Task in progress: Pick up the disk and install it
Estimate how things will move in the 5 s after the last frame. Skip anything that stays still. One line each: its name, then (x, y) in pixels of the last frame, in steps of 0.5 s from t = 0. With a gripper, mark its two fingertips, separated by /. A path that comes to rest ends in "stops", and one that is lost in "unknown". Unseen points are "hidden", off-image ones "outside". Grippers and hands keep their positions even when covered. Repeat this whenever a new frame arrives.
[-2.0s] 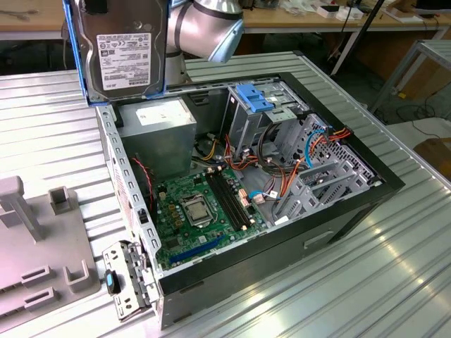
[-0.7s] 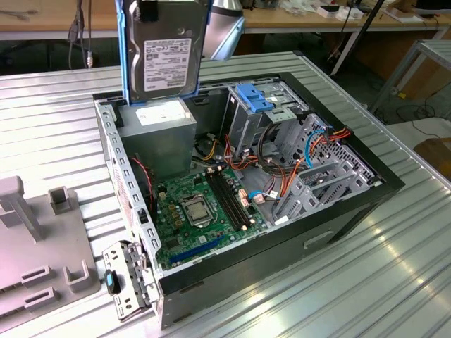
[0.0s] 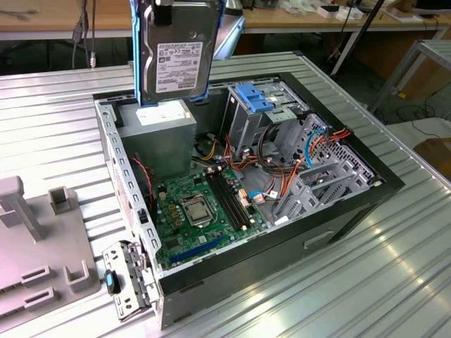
hard disk in blue caddy: (176, 49) (179, 53) (182, 58) (186, 64) (190, 70) (201, 74) (211, 77) (221, 80) (229, 83) (233, 89) (235, 89)
gripper: (158, 13)/(166, 24) (160, 18)/(168, 30) (163, 22)/(171, 34) (167, 28)/(175, 40) (170, 34)/(178, 46) (183, 39)/(192, 51) (201, 39)/(210, 51) (209, 43)/(219, 54) (214, 49)/(223, 61) (218, 53)/(228, 65) (221, 54)/(231, 66)

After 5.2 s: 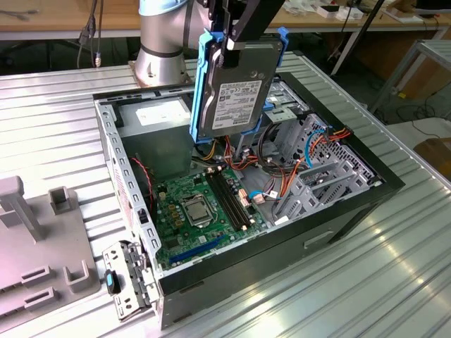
hard disk in blue caddy: (236, 89) (236, 89) (239, 89) (243, 89) (250, 88) (256, 87) (263, 87) (270, 86) (276, 92) (285, 101) (293, 110)
gripper: (222, 54)/(232, 66) (222, 54)/(232, 66) (222, 54)/(232, 66) (230, 54)/(240, 65) (236, 53)/(246, 64) (242, 53)/(253, 64) (252, 52)/(262, 63) (260, 52)/(270, 63) (265, 57)/(276, 68) (276, 66)/(288, 78) (284, 73)/(296, 85)

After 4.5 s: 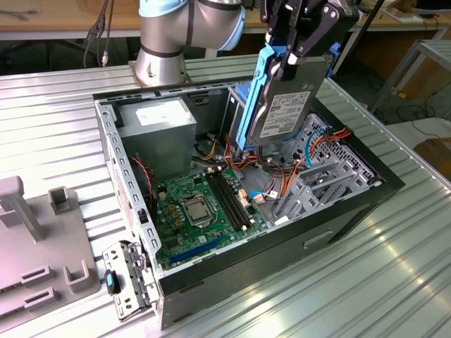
hard disk in blue caddy: (285, 101) (293, 110) (302, 119) (308, 121) (310, 122) (312, 123) (322, 122) (331, 123) (339, 126) (341, 128) (343, 130)
gripper: (276, 66)/(288, 78) (284, 73)/(296, 85) (297, 84)/(310, 97) (302, 86)/(316, 99) (305, 86)/(319, 99) (306, 86)/(320, 99) (318, 86)/(332, 98) (328, 91)/(343, 104) (337, 91)/(352, 104) (340, 97)/(354, 109) (345, 97)/(359, 109)

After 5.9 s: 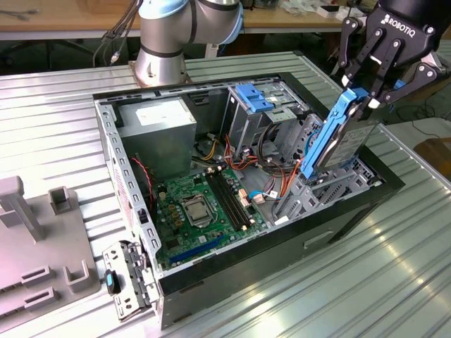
hard disk in blue caddy: (346, 134) (346, 134) (346, 134) (347, 135) (346, 137) (346, 139) (345, 141) (344, 142) stops
gripper: (347, 102)/(361, 114) (347, 103)/(361, 114) (347, 103)/(360, 115) (347, 104)/(360, 116) (347, 105)/(361, 117) (347, 108)/(361, 120) (346, 110)/(360, 122) (345, 111)/(359, 123) (344, 113)/(357, 125) (343, 116)/(356, 128) (342, 117)/(355, 129)

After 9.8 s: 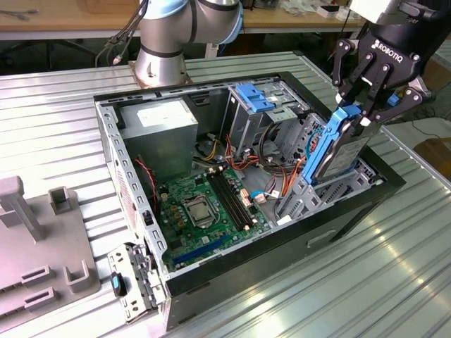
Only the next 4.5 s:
hard disk in blue caddy: (342, 146) (342, 145) (327, 170) (316, 189) stops
gripper: (341, 118)/(354, 130) (338, 116)/(351, 129) (338, 116)/(352, 129) (337, 115)/(354, 130) (337, 115)/(354, 130) (338, 116)/(353, 130) (344, 126)/(345, 127) (347, 130)/(348, 130) (348, 134)/(348, 134) (347, 136)/(348, 137)

